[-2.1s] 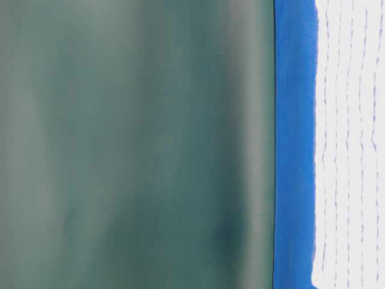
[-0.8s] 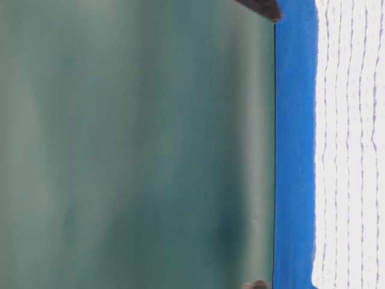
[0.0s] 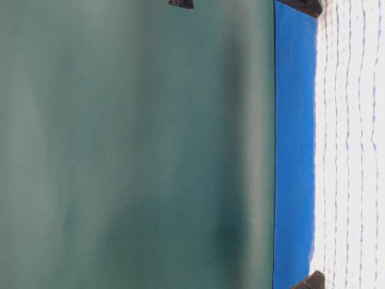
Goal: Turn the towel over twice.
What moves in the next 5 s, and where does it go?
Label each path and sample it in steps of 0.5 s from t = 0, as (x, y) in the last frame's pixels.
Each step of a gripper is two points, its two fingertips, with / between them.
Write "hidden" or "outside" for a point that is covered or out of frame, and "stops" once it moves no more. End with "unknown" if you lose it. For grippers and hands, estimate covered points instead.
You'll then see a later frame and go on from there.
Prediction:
white towel with blue stripes: (355, 144) (354, 144) (302, 146) (221, 149) (206, 148) (245, 146) (323, 145) (350, 148) (355, 148) stops
left gripper: (322, 275)/(320, 273) (318, 278)/(314, 275) (213, 264)/(209, 263) (128, 268)/(122, 266) (121, 273)/(114, 272) (159, 278)/(152, 275) outside outside outside outside outside
right gripper: (320, 12)/(318, 15) (316, 8)/(314, 11) (226, 19)/(224, 22) (134, 25)/(131, 28) (119, 19)/(116, 22) (156, 7)/(153, 11) outside outside outside outside outside

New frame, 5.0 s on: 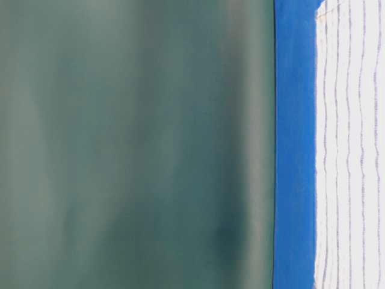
white towel with blue stripes: (355, 148) (355, 148) (355, 148) (355, 148) (355, 148) (355, 148) (352, 149) (325, 151) (247, 155) (199, 153) (213, 156)
left gripper: outside outside outside outside (318, 279)/(297, 281) (325, 280)/(310, 279) (314, 278)/(309, 275) (255, 272)/(250, 270) (155, 276)/(150, 274) (103, 279)/(98, 277) (122, 284)/(117, 282)
right gripper: outside outside outside (261, 12)/(257, 17) (305, 19)/(301, 22) (321, 20)/(317, 24) (311, 20)/(308, 24) (258, 24)/(255, 29) (163, 16)/(160, 20) (104, 5)/(101, 9) (117, 6)/(114, 10)

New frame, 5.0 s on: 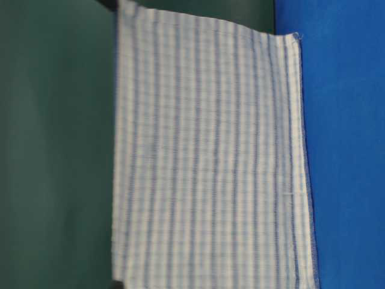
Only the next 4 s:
white towel with blue stripes: (212, 157) (310, 148) (341, 152) (354, 154) stops

